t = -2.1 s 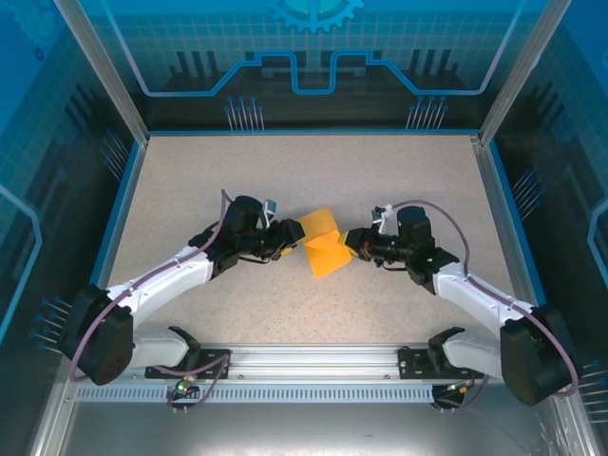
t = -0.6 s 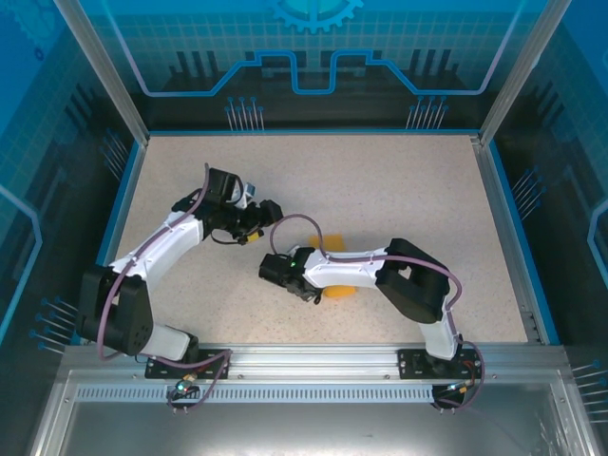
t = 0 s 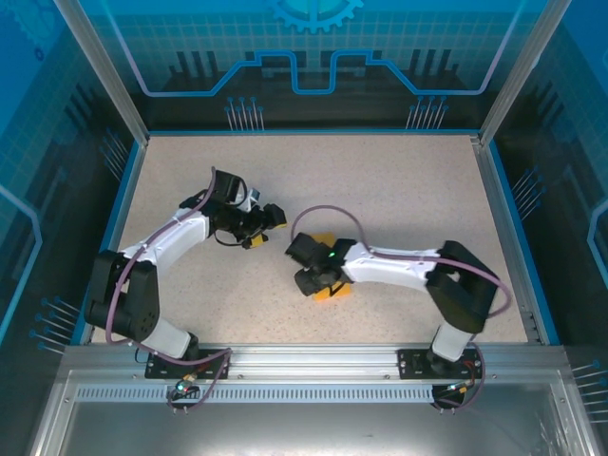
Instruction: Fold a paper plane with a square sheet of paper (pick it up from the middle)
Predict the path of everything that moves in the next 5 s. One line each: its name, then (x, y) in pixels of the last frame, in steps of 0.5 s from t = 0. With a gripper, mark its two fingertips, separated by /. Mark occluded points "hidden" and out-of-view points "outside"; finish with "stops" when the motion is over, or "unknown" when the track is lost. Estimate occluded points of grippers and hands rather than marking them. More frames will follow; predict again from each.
robot's left gripper: (267, 238)/(286, 225) (295, 252)/(314, 243) (306, 264)/(319, 261) (302, 267)/(312, 265) stops
robot's right gripper: (306, 283)/(318, 276) (341, 273)/(353, 272) (348, 284)/(361, 286) (342, 287)/(353, 289) (342, 284)/(346, 285) (340, 282)/(342, 282) (332, 277)/(334, 277) (325, 274)/(327, 274) (319, 271)/(322, 271) stops

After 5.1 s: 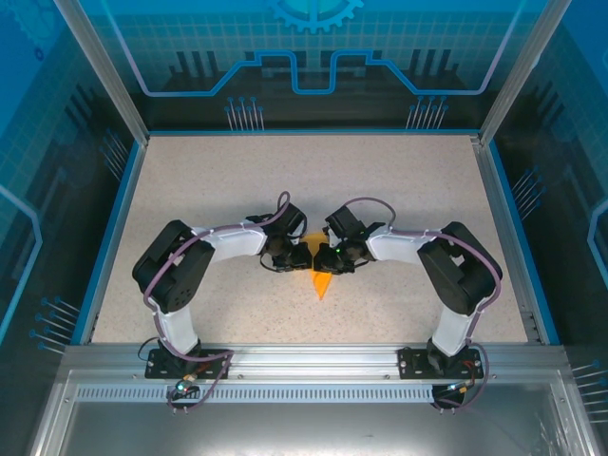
robot's left gripper: (304, 268)/(308, 268) (301, 269)/(306, 268) (294, 272)/(302, 271) (298, 275)/(304, 273) (307, 263)/(313, 261) stops

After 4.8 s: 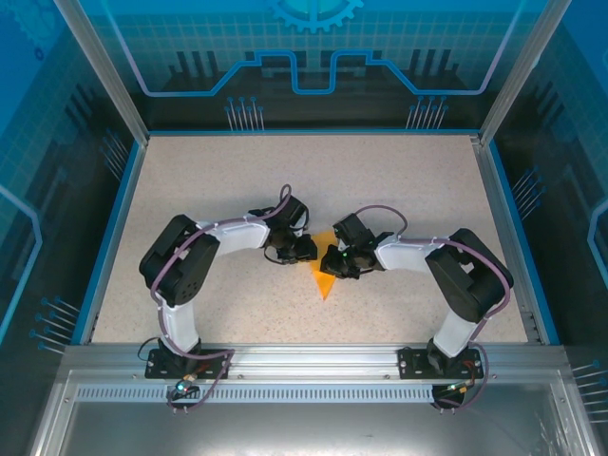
robot's left gripper: (309, 260)/(314, 260) (308, 263)/(312, 262) (313, 270)/(316, 269) stops
robot's right gripper: (323, 270)/(326, 271) (323, 270)/(325, 271) (323, 270)/(325, 270) (323, 270)/(324, 270) (324, 269)/(326, 270) (331, 271)/(334, 271) (329, 266)/(331, 266) (334, 266)/(336, 267) (338, 263)/(340, 264) (348, 258)/(349, 259) (345, 253)/(347, 253)

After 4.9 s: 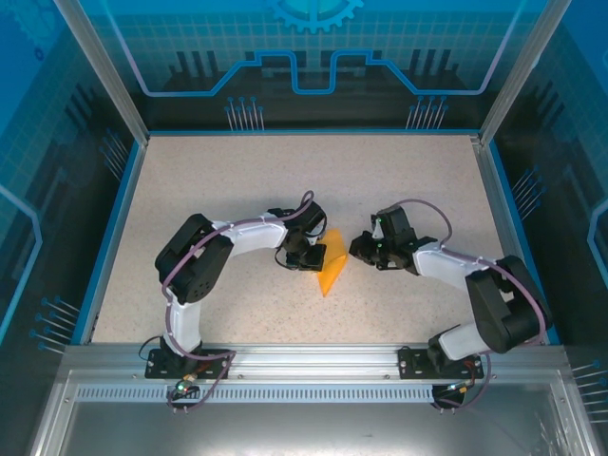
robot's left gripper: (316, 271)/(316, 271) (316, 271)/(316, 271) (316, 271)/(316, 271) (315, 271)/(317, 271) (304, 268)/(308, 268) (310, 272)/(313, 272) (326, 255)/(330, 255) stops
robot's right gripper: (351, 250)/(352, 251) (332, 271)/(334, 272) (332, 273)/(333, 274) (330, 273)/(332, 274) (330, 273)/(332, 274) (333, 275)/(335, 276) (335, 275)/(336, 276) (338, 275)/(340, 276) stops

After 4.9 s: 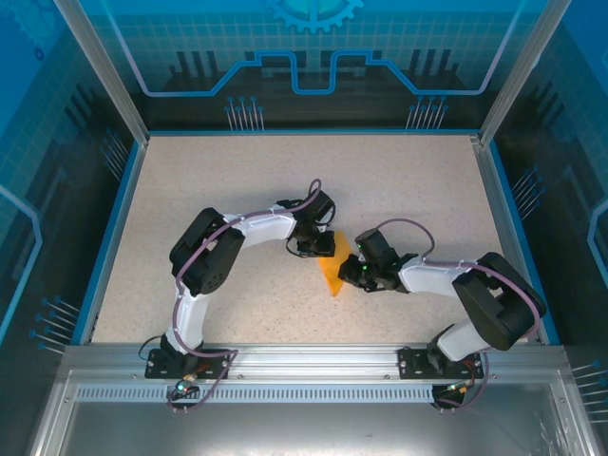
robot's left gripper: (326, 256)/(329, 256) (323, 265)/(326, 265) (325, 272)/(328, 272) stops
robot's right gripper: (341, 274)/(343, 275) (340, 274)/(342, 275) (339, 274)/(341, 274) (339, 273)/(343, 275) (337, 276)/(339, 277) (334, 279)/(336, 280) (329, 283)/(331, 284) (328, 286)/(330, 287) (326, 285)/(329, 286) (330, 292)/(334, 293) (329, 292)/(332, 293)

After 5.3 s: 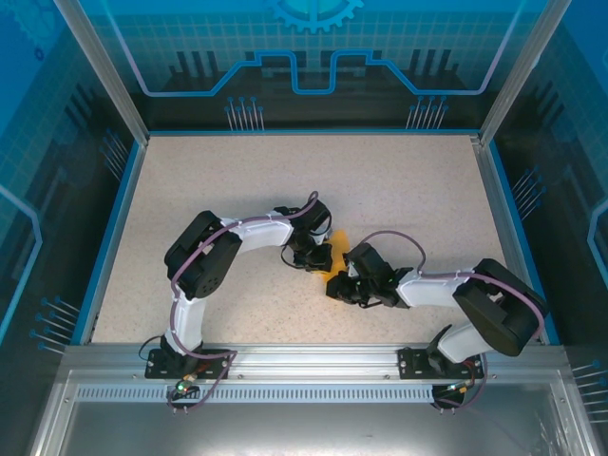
robot's left gripper: (324, 273)/(326, 273) (324, 274)/(326, 274) (324, 273)/(326, 273) (324, 273)/(326, 273) (324, 273)/(326, 273) (324, 273)/(326, 273) (324, 272)/(326, 272) (323, 269)/(326, 269) (322, 256)/(333, 259) (328, 282)/(338, 289) (326, 283)/(336, 290)
robot's right gripper: (327, 292)/(330, 293) (324, 292)/(327, 293) (322, 297)/(326, 297) (333, 271)/(336, 272) (340, 268)/(343, 270) (340, 257)/(344, 258) (342, 256)/(345, 257) (345, 258)/(349, 259) (347, 262)/(350, 264) (350, 254)/(355, 258) (363, 253)/(369, 258)

